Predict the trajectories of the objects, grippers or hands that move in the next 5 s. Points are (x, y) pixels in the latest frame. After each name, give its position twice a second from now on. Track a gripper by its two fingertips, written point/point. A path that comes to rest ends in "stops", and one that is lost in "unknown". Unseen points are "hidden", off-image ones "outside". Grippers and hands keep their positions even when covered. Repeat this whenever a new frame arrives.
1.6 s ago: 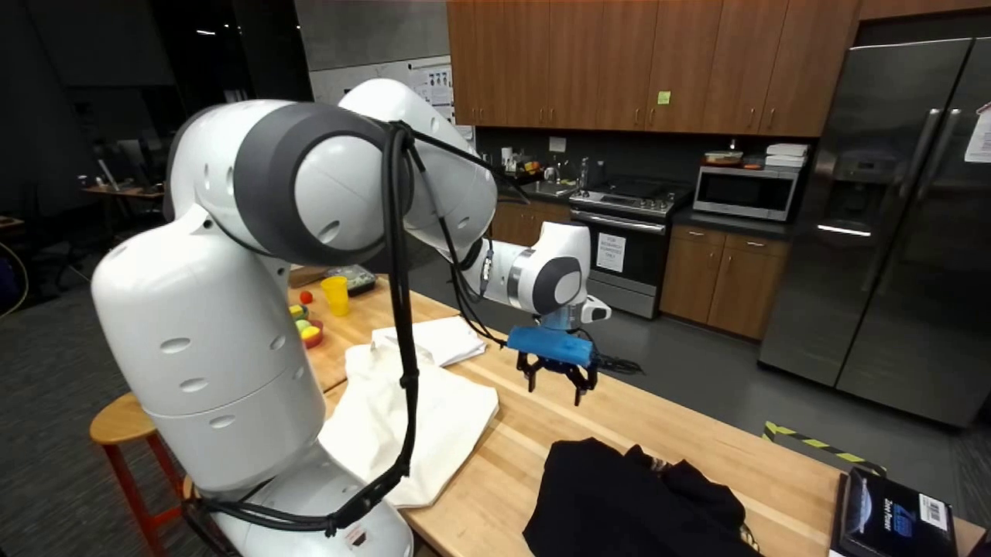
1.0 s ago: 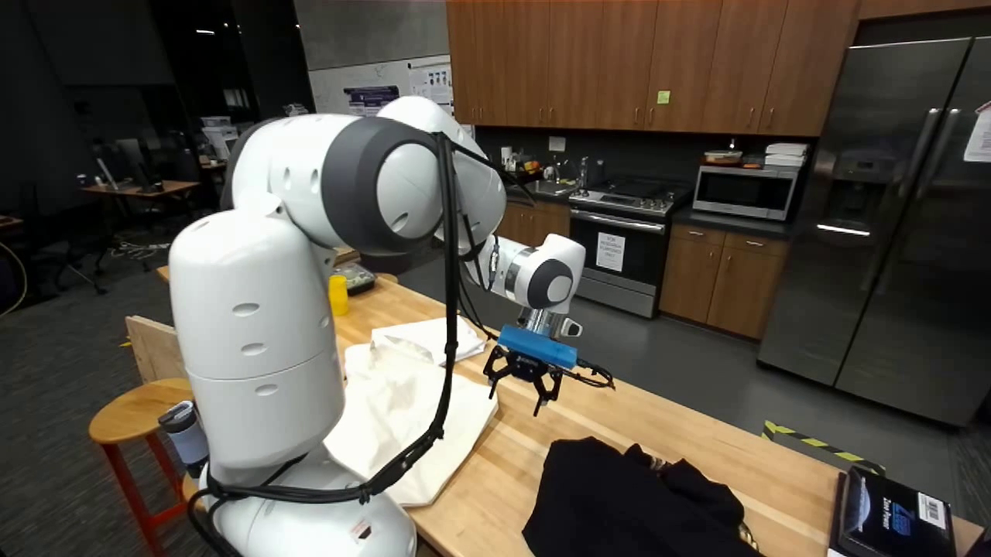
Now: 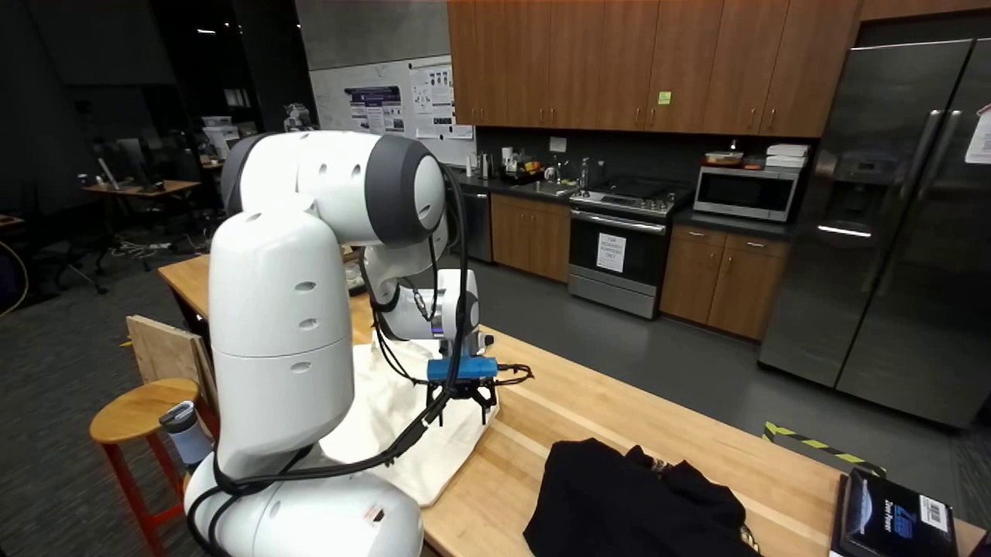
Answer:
cream canvas tote bag: (406, 424) (406, 424) (406, 424) (428, 419) (464, 412) (501, 404) (627, 410) (775, 419) (788, 497) (773, 527) (764, 528)
gripper: (482, 422)/(444, 424) (502, 407)/(467, 404) (509, 425)/(475, 421) (488, 436)/(467, 430) (492, 411)/(491, 411) (550, 346)/(549, 346) (640, 315)/(639, 315) (786, 344)/(784, 343) (845, 481)/(844, 480) (821, 495)/(806, 473) (757, 450)/(722, 415)

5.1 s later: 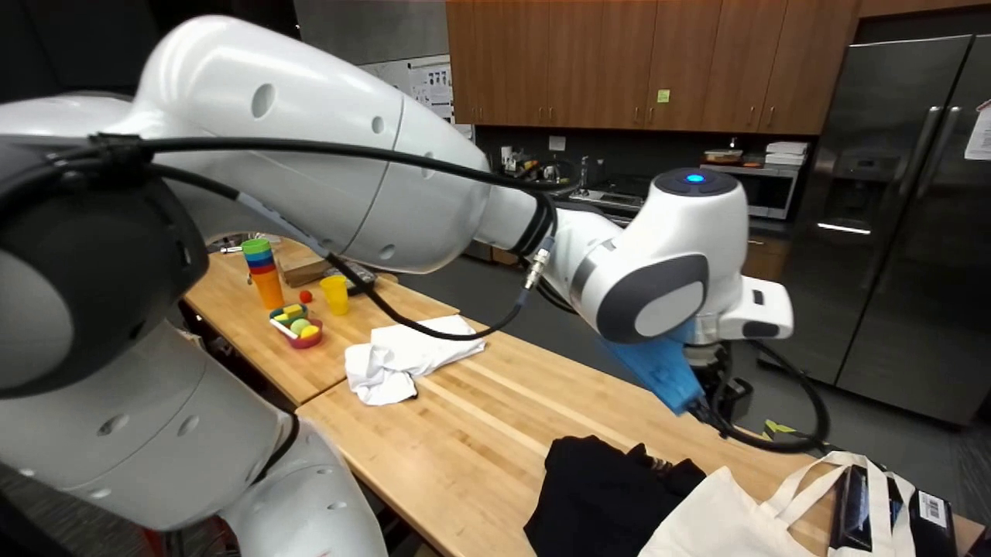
gripper: (717, 423)/(678, 389) (576, 372)/(534, 349) (510, 376)/(467, 367) (476, 371)/(437, 372) (479, 371)/(439, 372) (465, 319)/(428, 330) (430, 323)/(399, 335) (441, 356)/(410, 360) (458, 348)/(429, 345) (471, 362)/(448, 357) (461, 358)/(449, 356)

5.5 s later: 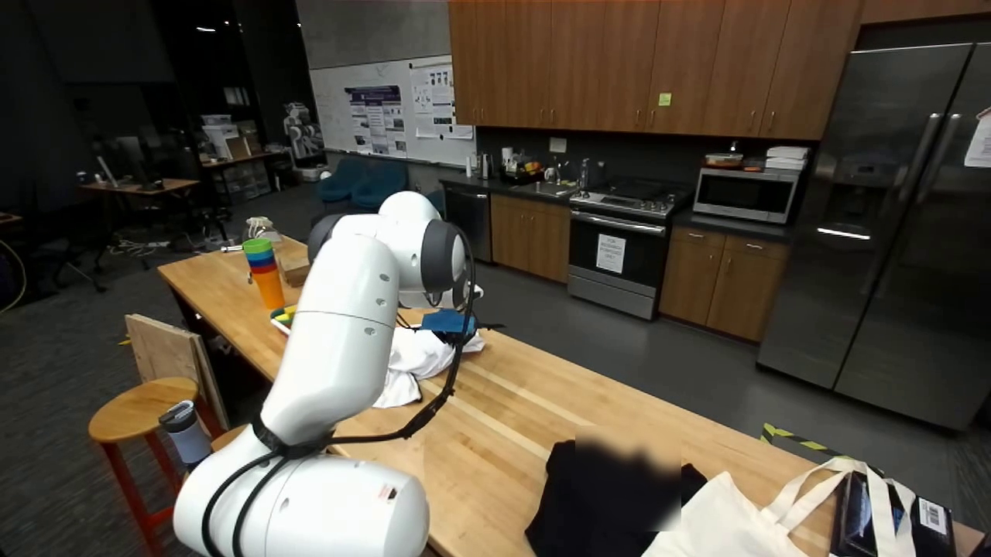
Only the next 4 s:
white cloth: (412, 357) (456, 367) (499, 378) (508, 387) (562, 411) (680, 456) (722, 487) (675, 493) (663, 495)
gripper: (457, 351)/(456, 350) (501, 322)/(499, 322) (544, 325)/(543, 324) (561, 351)/(560, 350) (574, 355)/(572, 354) (722, 404)/(720, 403) (920, 538)/(916, 535) (931, 553)/(901, 532) unknown

